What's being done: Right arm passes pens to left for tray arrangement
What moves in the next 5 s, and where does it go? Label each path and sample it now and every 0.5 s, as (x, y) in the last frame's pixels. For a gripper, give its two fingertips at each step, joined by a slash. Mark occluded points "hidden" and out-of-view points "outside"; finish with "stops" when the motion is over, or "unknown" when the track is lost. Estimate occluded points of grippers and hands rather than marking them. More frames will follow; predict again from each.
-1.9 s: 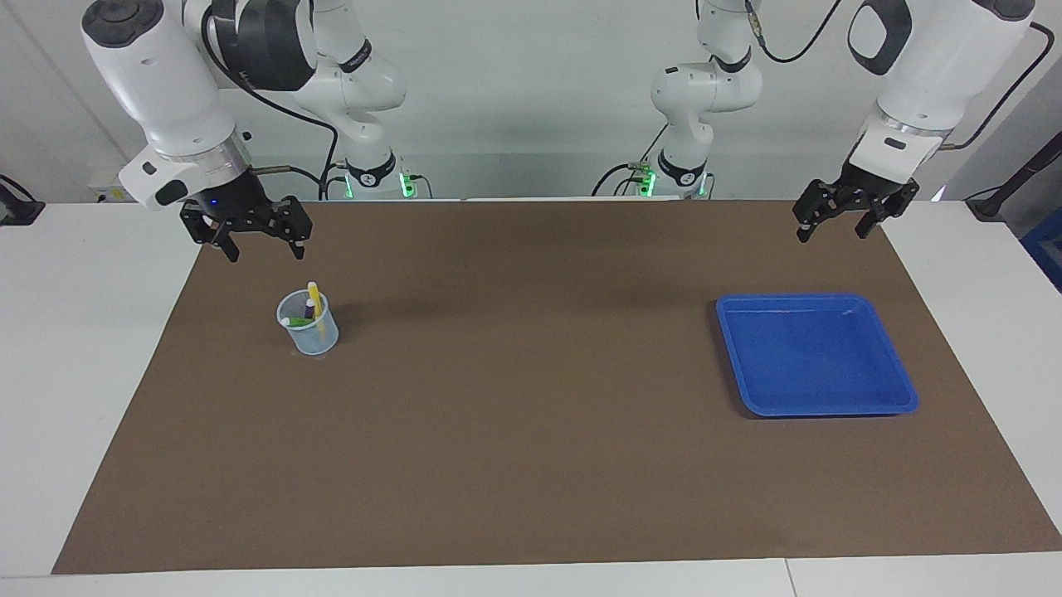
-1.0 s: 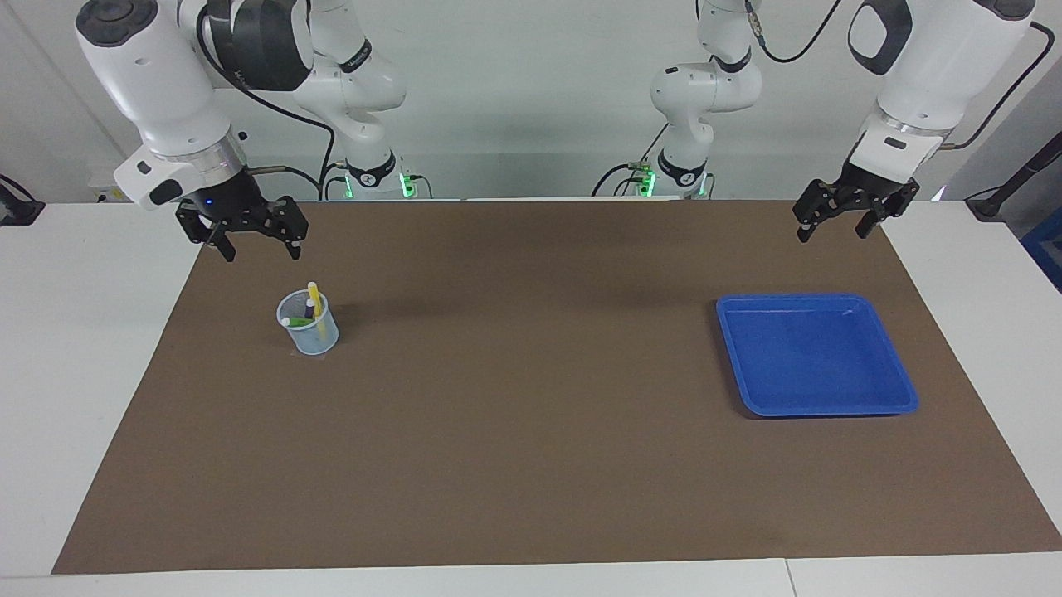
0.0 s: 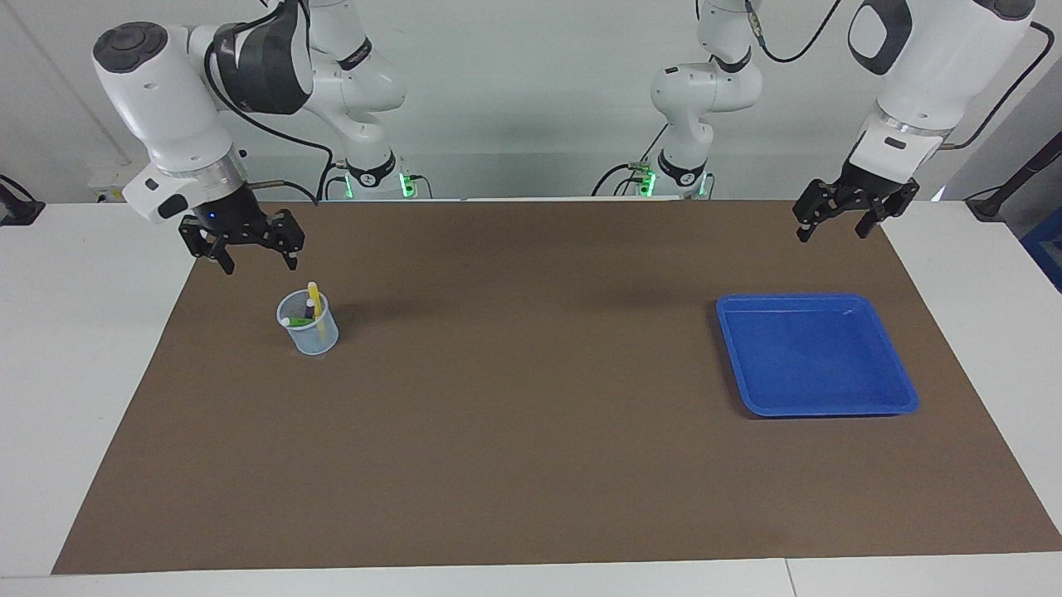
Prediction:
green pen: (305, 323) (305, 323) (305, 323) (305, 323) (305, 323) (305, 323) (304, 322) (301, 312) (300, 277) (399, 260) (510, 246)
robot's left gripper: (806, 237)/(860, 233) (804, 237)/(858, 233) (791, 233)/(845, 231) (775, 231)/(824, 229) (742, 229)/(782, 222) (716, 226)/(747, 215) (702, 229)/(720, 208) (699, 233)/(709, 208) (699, 233)/(704, 206) (698, 234)/(693, 202) (672, 242)/(660, 203)
robot's right gripper: (233, 270)/(292, 266) (231, 309)/(286, 306) (251, 318)/(288, 319) (270, 316)/(295, 319) (276, 320)/(291, 322) (274, 322)/(295, 324) (282, 323)/(291, 324) (264, 313)/(274, 313) (279, 279)/(290, 278) (376, 262)/(386, 260) (503, 243)/(512, 241)

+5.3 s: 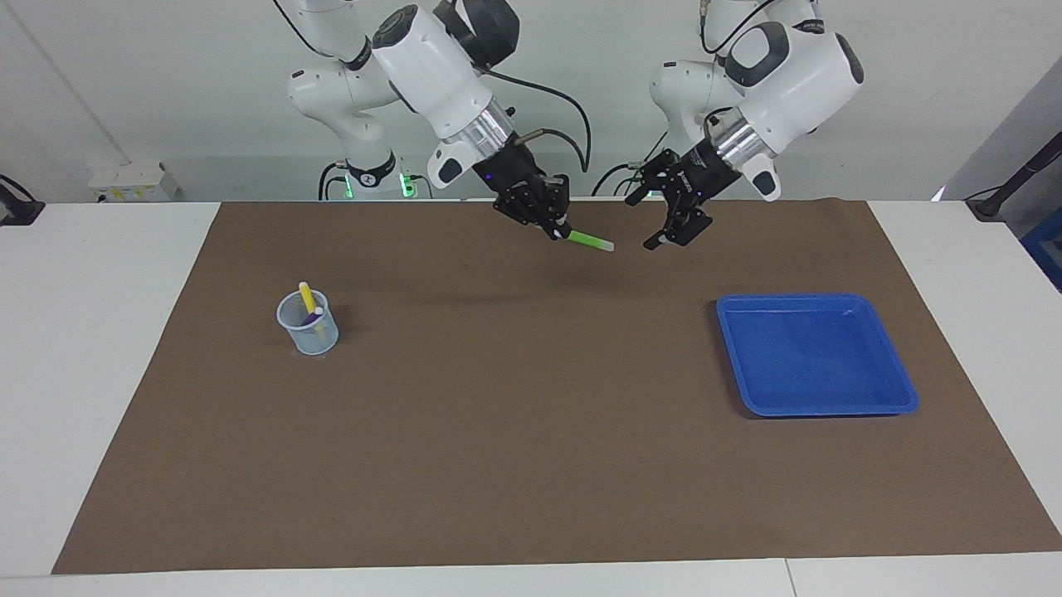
green pen: (582, 237) (606, 235) (604, 234) (604, 234) (603, 233) (602, 232) (607, 233) (624, 233) (662, 219) (698, 217) (728, 244)
robot's left gripper: (647, 246)/(629, 205) (626, 253)/(602, 215) (620, 252)/(595, 215) (612, 250)/(592, 219) (605, 246)/(594, 230) (603, 243)/(598, 236) (601, 242)/(597, 235) (621, 245)/(618, 239) (655, 223)/(656, 219) (685, 217)/(691, 216) (729, 234)/(736, 235)
robot's right gripper: (559, 237)/(567, 236) (581, 232)/(589, 230) (580, 232)/(588, 230) (580, 232)/(588, 230) (580, 231)/(588, 230) (580, 231)/(588, 229) (568, 231)/(595, 226) (497, 251)/(544, 239) (388, 284)/(438, 262) (306, 310)/(344, 282) (302, 320)/(330, 299)

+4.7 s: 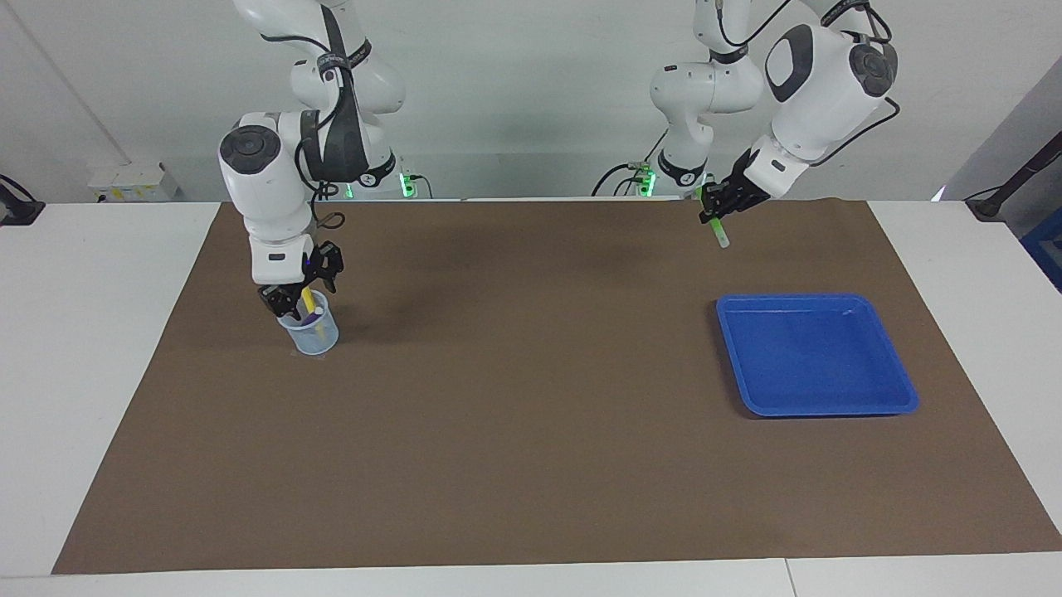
green pen: (715, 221) (737, 260) (757, 296) (757, 327) (763, 348) stops
purple pen: (310, 320) (310, 320) (310, 320) (310, 320) (307, 320) (321, 286) (408, 259) (517, 250) (585, 252) (599, 255) (609, 252)
robot's left gripper: (705, 220)/(712, 220) (733, 256)/(741, 256) (748, 296)/(756, 296) (747, 326)/(754, 326) (753, 348)/(760, 347) (747, 350)/(769, 348) (747, 338)/(787, 335) (741, 309)/(778, 298) (718, 286)/(733, 257) (700, 277)/(695, 236) (662, 284)/(649, 241)
robot's right gripper: (298, 318)/(330, 293) (304, 319)/(329, 300) (303, 323)/(327, 304) (312, 318)/(322, 311) (301, 318)/(309, 312) (280, 284)/(290, 278) (398, 252)/(408, 247) (501, 244)/(510, 242) (567, 246)/(575, 244) (578, 249)/(586, 248) (592, 246)/(599, 243)

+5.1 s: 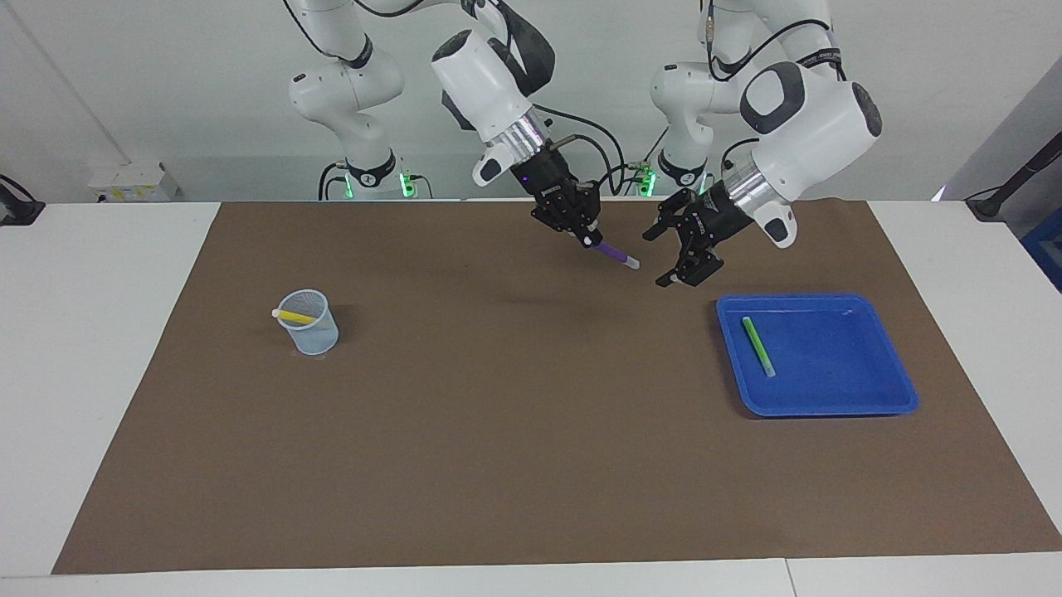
purple pen: (611, 252) (611, 252) (611, 252) (611, 252) (609, 253) (609, 254) (612, 252) (637, 251) (672, 245) (708, 238) (763, 243)
robot's left gripper: (659, 283)/(645, 241) (632, 286)/(615, 246) (622, 283)/(607, 249) (612, 275)/(604, 256) (610, 264)/(606, 253) (609, 260)/(606, 253) (612, 259)/(609, 252) (632, 261)/(630, 254) (670, 238)/(671, 233) (702, 235)/(708, 233) (756, 238)/(764, 238)
robot's right gripper: (592, 246)/(599, 243) (591, 246)/(599, 244) (591, 246)/(599, 244) (591, 246)/(598, 244) (590, 247)/(598, 245) (590, 248)/(597, 246) (578, 250)/(601, 244) (510, 274)/(556, 258) (396, 304)/(443, 281) (284, 321)/(327, 296) (268, 315)/(301, 300)

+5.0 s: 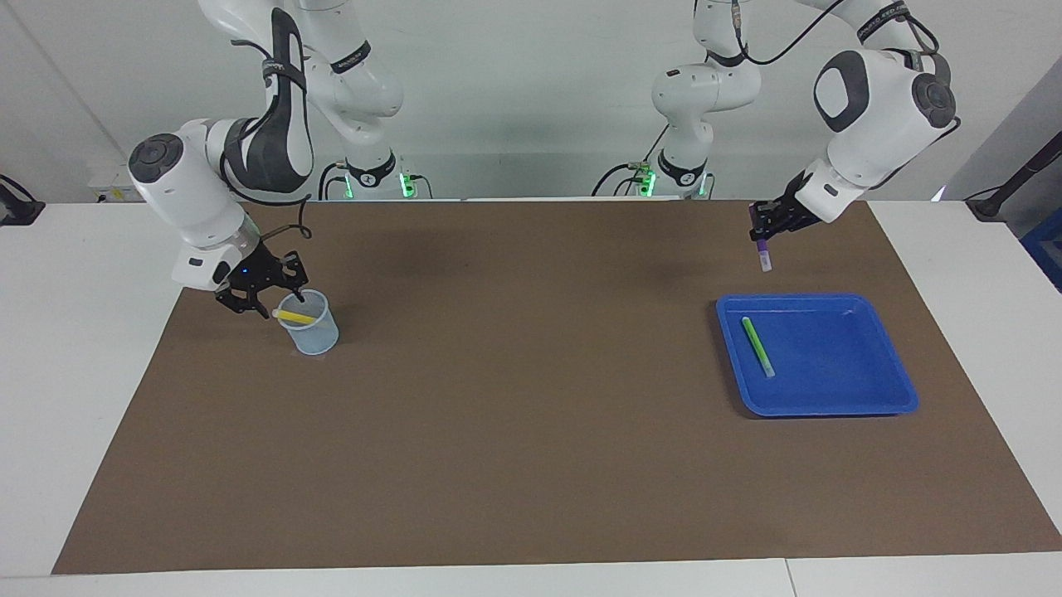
purple pen: (762, 242) (793, 273) (798, 307) (796, 331) (793, 345) stops
yellow pen: (300, 318) (300, 318) (300, 318) (298, 319) (293, 317) (301, 298) (369, 271) (471, 266) (558, 262) (604, 252) (606, 250)
robot's left gripper: (754, 238)/(762, 238) (787, 270)/(795, 270) (791, 299)/(799, 299) (787, 331)/(795, 332) (790, 343)/(797, 343) (781, 342)/(811, 343) (782, 329)/(817, 328) (743, 304)/(772, 293) (692, 285)/(704, 261) (677, 269)/(676, 236) (630, 268)/(626, 229)
robot's right gripper: (267, 315)/(301, 300) (268, 317)/(298, 305) (276, 316)/(294, 308) (276, 315)/(288, 310) (273, 312)/(282, 309) (279, 290)/(290, 285) (359, 257)/(370, 253) (453, 254)/(463, 251) (553, 248)/(562, 246) (584, 238)/(593, 236) (589, 235)/(598, 232)

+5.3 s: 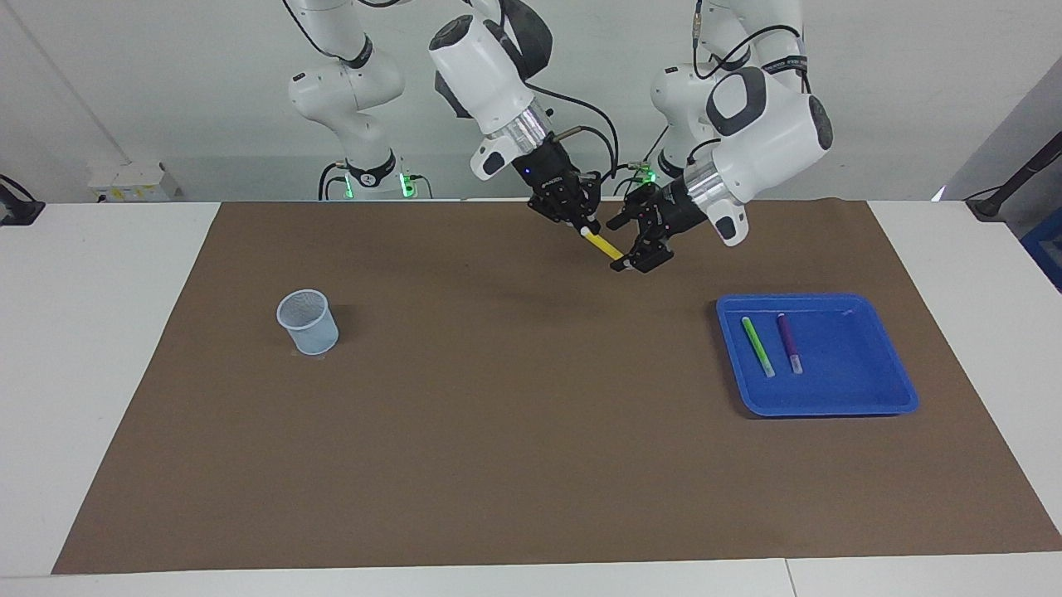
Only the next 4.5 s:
yellow pen: (607, 249) (607, 249) (607, 247) (607, 245) (611, 245) (618, 245) (667, 240) (705, 232) (740, 226) (774, 231)
robot's left gripper: (614, 268)/(609, 229) (602, 266)/(596, 229) (598, 258)/(595, 236) (599, 255)/(597, 247) (598, 253)/(597, 245) (611, 257)/(610, 249) (656, 249)/(656, 242) (692, 237)/(696, 233) (726, 228)/(732, 226) (763, 230)/(771, 230)
robot's right gripper: (589, 235)/(598, 233) (588, 236)/(597, 233) (587, 236)/(596, 234) (590, 233)/(598, 231) (572, 241)/(598, 235) (550, 241)/(592, 234) (507, 255)/(547, 255) (406, 280)/(455, 274) (320, 281)/(379, 270) (288, 270)/(349, 259)

